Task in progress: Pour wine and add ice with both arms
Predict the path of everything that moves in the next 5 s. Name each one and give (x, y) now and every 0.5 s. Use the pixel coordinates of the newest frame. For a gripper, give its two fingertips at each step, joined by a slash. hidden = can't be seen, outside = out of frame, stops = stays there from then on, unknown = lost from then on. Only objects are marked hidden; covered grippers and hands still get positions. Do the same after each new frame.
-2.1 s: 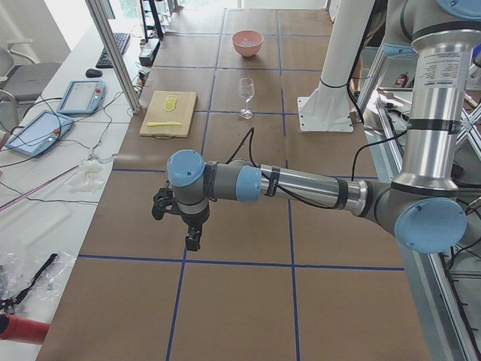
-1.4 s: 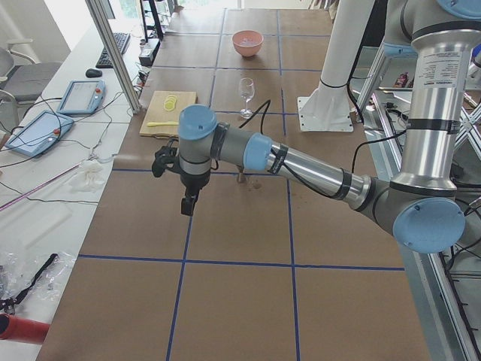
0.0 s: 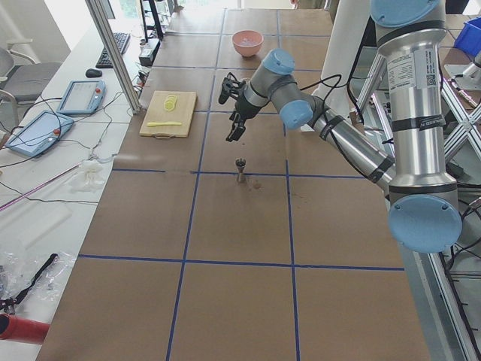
steel jigger: (240, 170) (240, 170) (240, 170) (240, 170) (240, 170) (240, 170) (240, 170) (240, 170) (238, 167) (234, 162) (232, 142)
robot's left gripper: (234, 144)/(236, 125) (250, 153)/(249, 135) (257, 168)/(254, 152) (252, 173)/(250, 157) (247, 176)/(246, 160) (245, 177)/(244, 163) (241, 178)/(239, 165) (239, 177)/(238, 166) (237, 176)/(236, 169) (233, 169)/(232, 165) (227, 153)/(227, 149)
robot's right gripper: (236, 1)/outside outside outside (233, 3)/outside (233, 6)/(237, 3) (235, 10)/(238, 6) stops

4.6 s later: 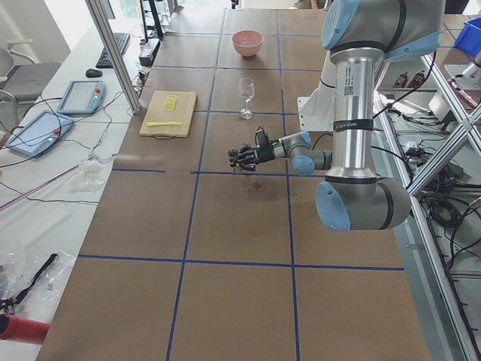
steel jigger: (234, 161) (231, 139) (229, 116) (226, 94) (230, 83) (235, 76) (240, 75) (244, 75) stops
robot's left gripper: (232, 167)/(231, 163) (226, 149)/(226, 145) (221, 125)/(221, 121) (221, 102)/(222, 99) (224, 87)/(225, 84) (229, 80)/(231, 78) (238, 80)/(239, 78) stops
robot's right gripper: (236, 12)/(239, 8) (236, 12)/(239, 8) (237, 11)/(240, 7) (239, 17)/(241, 11) (242, 21)/(244, 16) (244, 26)/(246, 21) stops

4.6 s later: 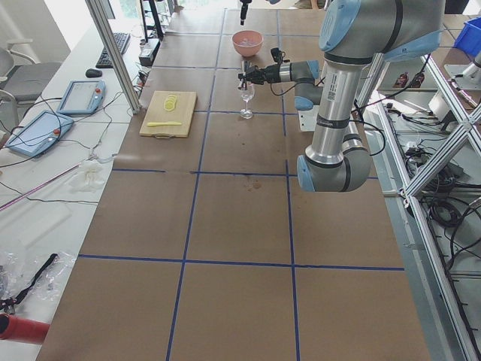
steel jigger: (244, 76) (244, 77) (244, 77) (244, 78) (245, 78) (245, 78) (244, 84) (243, 98) (241, 114) (239, 126) (238, 130)
robot's left gripper: (239, 77)/(240, 80) (239, 78)/(241, 81) (240, 79)/(241, 82) (240, 78)/(241, 82) (240, 78)/(241, 82) (241, 77)/(242, 81) (240, 81)/(241, 84) (237, 91)/(239, 94) (235, 114)/(237, 117) (234, 127)/(235, 130) (233, 131)/(234, 134)
robot's right gripper: (244, 28)/(246, 22) (244, 28)/(246, 22) (244, 27)/(246, 22) (244, 28)/(246, 22) (244, 28)/(246, 22) (243, 28)/(245, 22) (243, 27)/(245, 22) (244, 29)/(246, 23) (244, 34)/(245, 28) (244, 41)/(246, 35) (245, 45)/(247, 39)

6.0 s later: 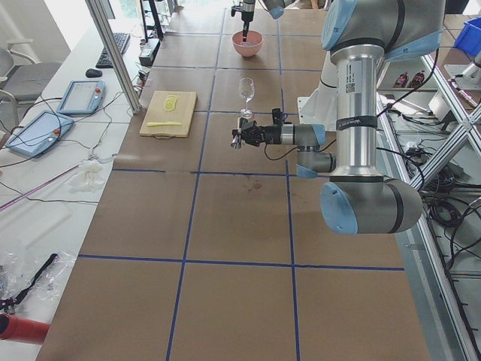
steel jigger: (238, 133) (239, 138) (240, 143) (242, 149) (242, 154) (241, 158) (240, 160) (239, 160) (239, 161) stops
robot's left gripper: (232, 133)/(233, 136) (232, 136)/(233, 139) (233, 143)/(234, 144) (236, 151)/(238, 149) (237, 164)/(238, 160) (236, 164)/(237, 161) (235, 163)/(236, 160) (235, 162)/(235, 159) (234, 166)/(235, 163) stops
robot's right gripper: (246, 44)/(247, 42) (243, 39)/(244, 37) (242, 36)/(243, 35) stops

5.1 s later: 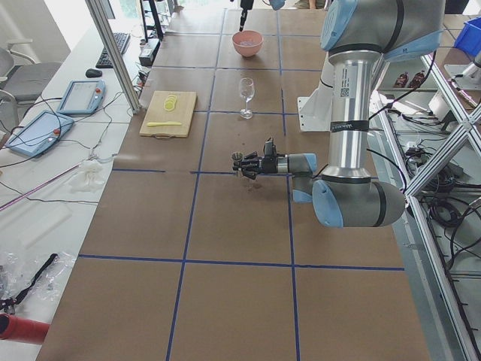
robot's left gripper: (233, 168)/(234, 164) (234, 169)/(234, 165) (234, 169)/(235, 164) (234, 170)/(235, 164) (234, 172)/(235, 164) (234, 174)/(238, 160) (237, 178)/(241, 164) (242, 179)/(249, 164) (251, 179)/(258, 164) (265, 180)/(272, 164) (276, 181)/(284, 164)
robot's right gripper: (242, 34)/(243, 32) (242, 34)/(243, 32) (242, 34)/(243, 32) (242, 34)/(243, 32) (242, 34)/(243, 32) (242, 34)/(243, 32) (242, 34)/(243, 32) (245, 30)/(245, 29) (245, 26)/(245, 26) (244, 34)/(244, 34) (244, 47)/(244, 48)

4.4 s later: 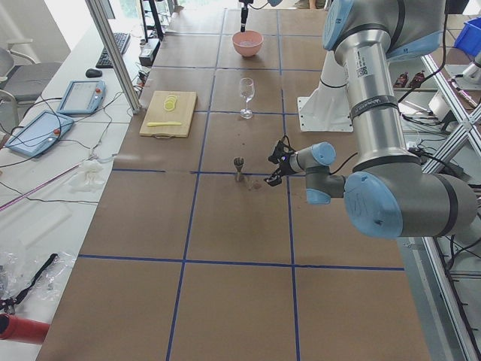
robot's left gripper: (263, 180)/(271, 163) (275, 181)/(284, 164) (273, 175)/(281, 157) (270, 169)/(278, 151) (268, 170)/(275, 152) (267, 168)/(274, 150) (251, 164)/(259, 146) (221, 155)/(231, 138) (187, 156)/(198, 139) (170, 185)/(182, 166) (179, 216)/(192, 195)
robot's right gripper: (244, 33)/(244, 32) (244, 45)/(244, 46) (246, 63)/(246, 63) (249, 73)/(248, 73) (247, 78)/(247, 77) (246, 78)/(246, 77) (243, 71)/(243, 70) (229, 53)/(230, 53) (216, 39)/(218, 37) (216, 30)/(215, 23) (218, 17)/(216, 11)

